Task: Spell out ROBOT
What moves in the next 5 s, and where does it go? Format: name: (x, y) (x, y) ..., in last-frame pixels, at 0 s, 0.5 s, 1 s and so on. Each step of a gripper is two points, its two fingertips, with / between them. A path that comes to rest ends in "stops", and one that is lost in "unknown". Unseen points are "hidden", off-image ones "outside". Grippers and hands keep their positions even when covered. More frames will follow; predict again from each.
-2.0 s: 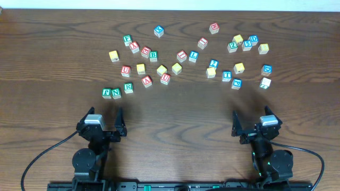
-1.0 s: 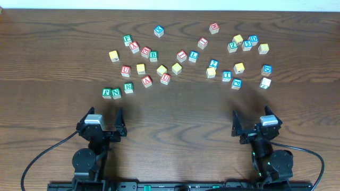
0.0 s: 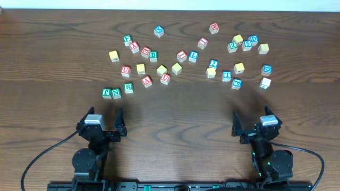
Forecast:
robot's left gripper: (96, 108)/(121, 109) (95, 108)/(122, 109) (92, 89)/(121, 91) (95, 70)/(125, 71) (98, 68)/(126, 69) (109, 77)/(134, 76) (118, 84)/(142, 81) (119, 80)/(143, 77) (122, 88)/(145, 84) (123, 86)/(144, 83) (125, 87)/(140, 85)

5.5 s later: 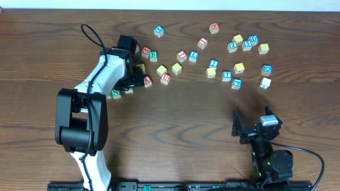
robot's left gripper: (125, 86)/(139, 84) (125, 89)/(139, 87) (127, 88)/(138, 87) (127, 89)/(137, 87) (128, 90)/(137, 88) (129, 89)/(136, 88) (129, 90)/(136, 89) (126, 82)/(133, 81) (147, 96)/(154, 96) (147, 104)/(153, 104) (146, 108)/(153, 107)

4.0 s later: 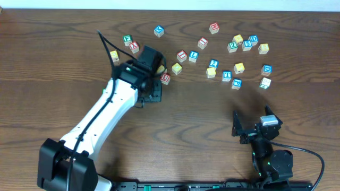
robot's left gripper: (147, 96)/(154, 96) (147, 104)/(153, 104) (146, 108)/(153, 107) (147, 112)/(153, 111) (148, 110)/(154, 109) (149, 108)/(155, 107) (149, 107)/(155, 107) (150, 108)/(156, 107) (150, 108)/(156, 108) (144, 109)/(163, 109) (145, 93)/(168, 94)

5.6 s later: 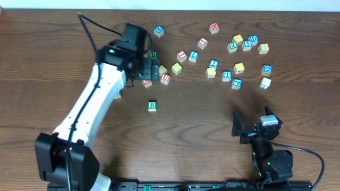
robot's left gripper: (130, 71)/(156, 72) (116, 66)/(142, 69) (117, 62)/(142, 70) (117, 63)/(142, 71) (117, 63)/(142, 72) (132, 57)/(146, 78) (136, 54)/(147, 73) (130, 52)/(138, 73) (133, 49)/(140, 71) (136, 56)/(141, 75) (139, 57)/(143, 72)

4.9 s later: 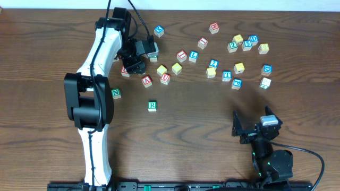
yellow O letter block: (141, 69) (141, 69) hidden hidden hidden hidden (141, 69) (141, 70) (140, 62) (139, 55) (138, 51)
robot's left gripper: (139, 57)/(143, 72) (139, 55)/(143, 70) (140, 61)/(144, 75) (141, 62)/(144, 74) (141, 63)/(144, 74) (141, 64)/(143, 73) (141, 66)/(143, 72) (142, 67)/(143, 71) (140, 62)/(141, 67) (133, 38)/(138, 41) (146, 66)/(152, 67)

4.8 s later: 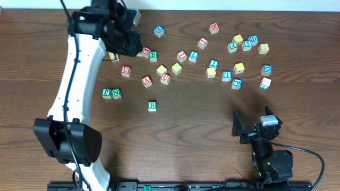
robot's left gripper: (135, 48)/(141, 49) (164, 86)/(169, 87) (174, 105)/(179, 106) (171, 105)/(176, 106) (162, 105)/(167, 104) (162, 106)/(168, 105) (164, 109)/(169, 109) (166, 107)/(171, 108) stops

